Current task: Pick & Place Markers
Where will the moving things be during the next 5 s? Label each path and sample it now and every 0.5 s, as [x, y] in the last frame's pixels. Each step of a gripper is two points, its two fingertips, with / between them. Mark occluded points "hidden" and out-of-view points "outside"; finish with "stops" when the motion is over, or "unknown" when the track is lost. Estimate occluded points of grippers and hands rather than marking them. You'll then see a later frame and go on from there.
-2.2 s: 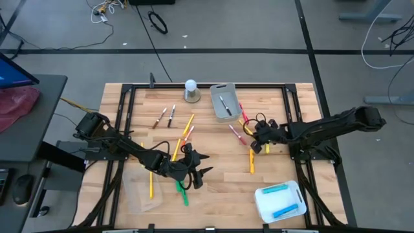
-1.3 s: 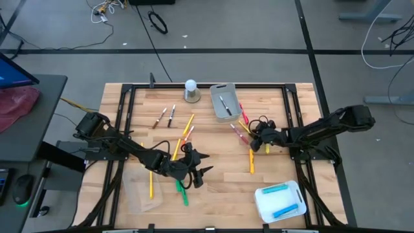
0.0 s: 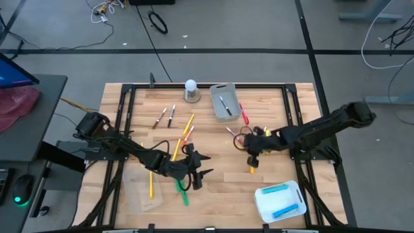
yellow marker: hidden [226, 166] [214, 156] [214, 159] [214, 161] [214, 162] hidden hidden [140, 190] stops
robot's left gripper: [211, 159]/[214, 170] [214, 160]/[215, 172] [200, 153]/[205, 164] [211, 152]/[215, 164] [213, 159]/[214, 162] [200, 161]/[200, 163] [159, 179]/[160, 181] [149, 190]/[150, 191] [146, 186]/[151, 189] [147, 190]/[152, 195] [181, 156]/[184, 163]
robot's right gripper: [242, 150]/[243, 148] [226, 168]/[226, 166] [215, 158]/[215, 156] [213, 162]/[213, 160] [213, 164]/[213, 161] [216, 164]/[215, 157] [216, 165]/[215, 158] [216, 165]/[215, 158] [216, 165]/[216, 158] [216, 164]/[215, 157] [222, 154]/[223, 147]

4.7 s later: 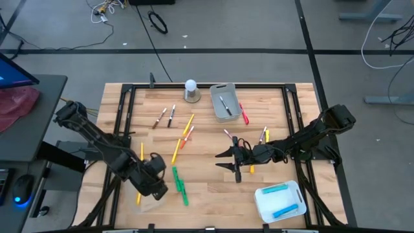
white marker with black cap: [171, 116] [171, 116] [171, 116] [171, 116] [171, 116] [173, 116] [176, 118] [185, 122] [212, 137] [219, 141] [220, 143]
robot's left gripper: [164, 181]/[167, 186] [185, 144]/[188, 150] [191, 134]/[196, 141] [180, 122]/[187, 130] [166, 119]/[174, 123] [167, 120]/[171, 122] [169, 122]/[170, 123] [182, 123]/[183, 124] [211, 139]/[211, 141] [219, 144]/[220, 146] [220, 146]/[220, 148]
robot's right gripper: [216, 164]/[215, 157] [231, 147]/[232, 141] [242, 147]/[243, 141] [241, 149]/[242, 143] [234, 152]/[235, 146] [232, 153]/[233, 146] [232, 153]/[233, 146] [232, 153]/[233, 146] [226, 153]/[227, 145] [222, 155]/[222, 145] [222, 146]/[222, 140]

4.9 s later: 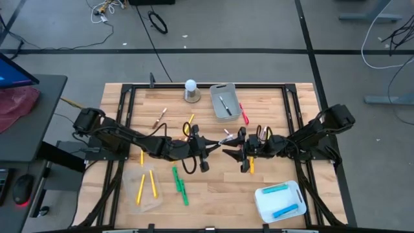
white marker with black cap: [219, 142] [220, 144] [221, 145] [226, 116] [226, 106] [224, 106] [220, 107] [217, 108] [219, 107] [226, 106] [230, 104]
robot's right gripper: [222, 148]/[222, 142] [221, 145]/[221, 139] [217, 146]/[217, 145] [225, 120]/[226, 119] [226, 103]/[227, 102] [228, 103]/[229, 102] [224, 99]/[228, 95] [238, 117]/[240, 112] [256, 138]/[258, 135] [269, 142]/[276, 137] [265, 146]/[271, 143]

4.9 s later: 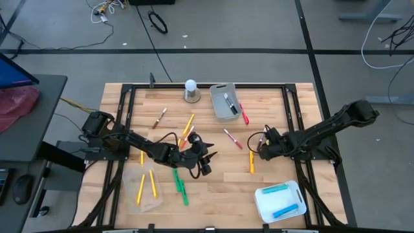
yellow utility knife: [267, 142] [268, 142] [268, 142] [280, 183] [282, 197] [282, 201] stops
white marker with black cap: [261, 138] [257, 138] [252, 138] [252, 138] [252, 138] [252, 138] [252, 138] [252, 138] hidden hidden hidden
robot's left gripper: [214, 144]/[217, 151] [214, 143]/[217, 150] [214, 143]/[218, 150] [215, 144]/[218, 151] [216, 144]/[219, 151] [216, 144]/[219, 150] [217, 143]/[220, 150] [217, 143]/[220, 150] [217, 143]/[220, 150] [190, 143]/[195, 148] [174, 154]/[180, 158]
robot's right gripper: [264, 146]/[271, 142] [268, 145]/[270, 144] [266, 142]/[268, 141] [284, 192]/[284, 190] [287, 202]/[286, 198] [282, 204]/[282, 197] [247, 175]/[248, 169] [246, 149]/[252, 142] [241, 141]/[246, 136] [236, 141]/[241, 136] [235, 141]/[240, 135]

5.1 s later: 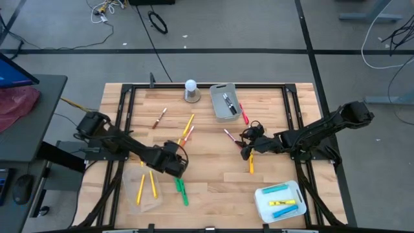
yellow marker: [176, 151] hidden hidden hidden hidden [143, 185] stops
white marker with brown cap: [159, 118] [159, 118] [159, 118] [159, 118] [159, 118] [159, 118] [159, 118] hidden hidden hidden [175, 123]
white marker with orange cap: [187, 137] [189, 138] [192, 140] [196, 141] [200, 142] [204, 143] [209, 144] [214, 145] [219, 146] [226, 146] [229, 146]
robot's left gripper: [173, 154]/[179, 157] [173, 153]/[175, 154] [159, 149]/[161, 150] [142, 193]/[144, 194] [140, 194]/[142, 194] [140, 186]/[147, 188] [161, 153]/[167, 158] [168, 127]/[174, 132] [156, 121]/[162, 124] [159, 122]/[161, 122] [175, 128]/[176, 128]

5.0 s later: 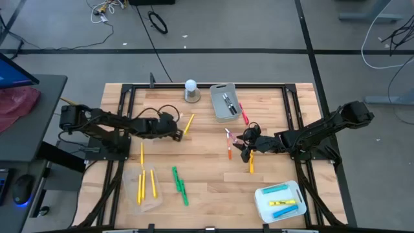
white marker with brown cap: [175, 123] [205, 132] [225, 142] [226, 143] [224, 146] [224, 126] [224, 107] [224, 98] [219, 106] [216, 108] [216, 108]
robot's left gripper: [175, 128]/[176, 128] [204, 136]/[205, 137] [226, 143]/[226, 145] [226, 143]/[226, 145] [225, 143]/[226, 147] [215, 131]/[220, 137] [215, 131]/[220, 137] stops
robot's right gripper: [233, 144]/[237, 138] [227, 155]/[228, 147] [221, 158]/[221, 149] [220, 156]/[219, 149] [220, 149]/[220, 148] [236, 118]/[236, 117] [225, 111]/[226, 110] [228, 111]/[229, 109] [227, 107]/[228, 106] [227, 119]/[228, 116] [237, 153]/[237, 151]

